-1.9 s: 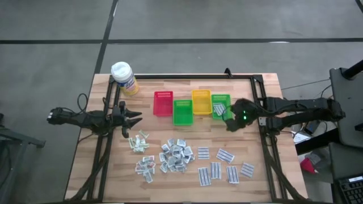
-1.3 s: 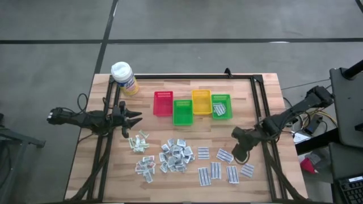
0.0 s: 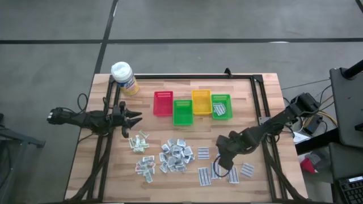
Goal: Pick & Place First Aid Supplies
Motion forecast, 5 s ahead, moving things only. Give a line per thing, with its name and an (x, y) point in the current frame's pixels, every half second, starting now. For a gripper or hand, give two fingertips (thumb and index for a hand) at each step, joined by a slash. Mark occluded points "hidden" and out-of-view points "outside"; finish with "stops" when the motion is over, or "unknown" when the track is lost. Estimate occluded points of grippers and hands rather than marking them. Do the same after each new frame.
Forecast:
robot's right gripper: (221, 158)/(223, 151) (217, 158)/(220, 149) (222, 152)/(224, 141) (221, 156)/(222, 146) (219, 153)/(220, 142) (219, 154)/(220, 144) (220, 153)/(221, 144) (221, 152)/(222, 145) (221, 149)/(222, 145) (221, 146)/(221, 145) (219, 144)/(219, 144)

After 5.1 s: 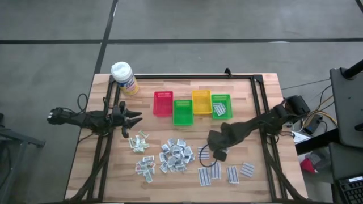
striped bandage packet: (221, 149) (215, 131) (220, 105) (221, 92) hidden hidden hidden hidden hidden hidden hidden
robot's right gripper: (217, 144)/(217, 144) (211, 127)/(211, 127) (220, 99)/(220, 99) (222, 87)/(222, 87) (222, 90)/(222, 89) (221, 95)/(221, 95) (225, 99)/(225, 99) (225, 99)/(225, 99) (224, 101)/(224, 101) stops

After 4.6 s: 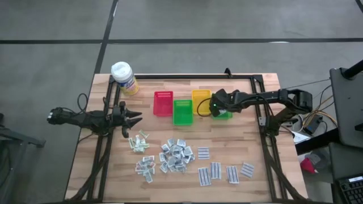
passerby's hand: outside outside outside outside (232, 22)/(232, 28) (191, 10)/(192, 15) outside outside outside outside outside
robot's right gripper: (221, 101)/(221, 101) (221, 101)/(221, 101) (220, 101)/(220, 101) (219, 102)/(221, 100) (215, 99)/(218, 97) (220, 97)/(222, 96) (220, 108)/(222, 107) (222, 129)/(224, 127) (230, 148)/(232, 145) (240, 161)/(243, 158) (246, 167)/(250, 164)

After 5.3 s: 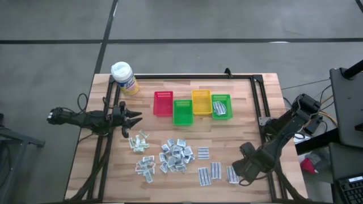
striped bandage packet: hidden hidden hidden hidden hidden hidden hidden hidden hidden (232, 140) (233, 123)
robot's right gripper: (246, 165)/(250, 163) (244, 165)/(248, 163) (243, 165)/(247, 163) (243, 164)/(247, 162) (244, 163)/(246, 162) (245, 163)/(245, 162) (245, 162)/(245, 162) (237, 161)/(237, 161) (229, 151)/(229, 151) (229, 131)/(229, 131) (233, 114)/(233, 114)

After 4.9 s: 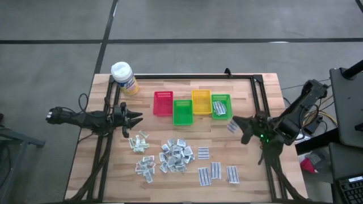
striped bandage packet: (233, 126) (231, 110) (230, 101) (228, 97) hidden hidden hidden (222, 109) (222, 109) hidden (222, 109)
robot's right gripper: (234, 117)/(234, 117) (233, 102)/(233, 102) (231, 95)/(231, 95) (228, 88)/(228, 88) (222, 90)/(222, 90) (218, 96)/(218, 96) (217, 102)/(217, 102) (217, 105)/(217, 105) (216, 105)/(217, 103) (216, 102)/(218, 99) (216, 110)/(217, 107)

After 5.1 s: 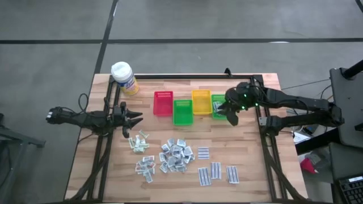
striped bandage packet: (204, 153) (204, 153) (204, 153) (204, 153) (204, 153) (204, 153) (204, 153) (204, 152) (204, 150) (203, 146) (205, 130)
robot's right gripper: (216, 113)/(217, 109) (213, 135)/(213, 131) (207, 148)/(207, 146) (206, 152)/(205, 147) (204, 152)/(203, 148) (205, 150)/(204, 146) (206, 150)/(205, 146) (205, 149)/(205, 146) (206, 147)/(206, 146) (206, 145)/(206, 144) (205, 127)/(205, 127)

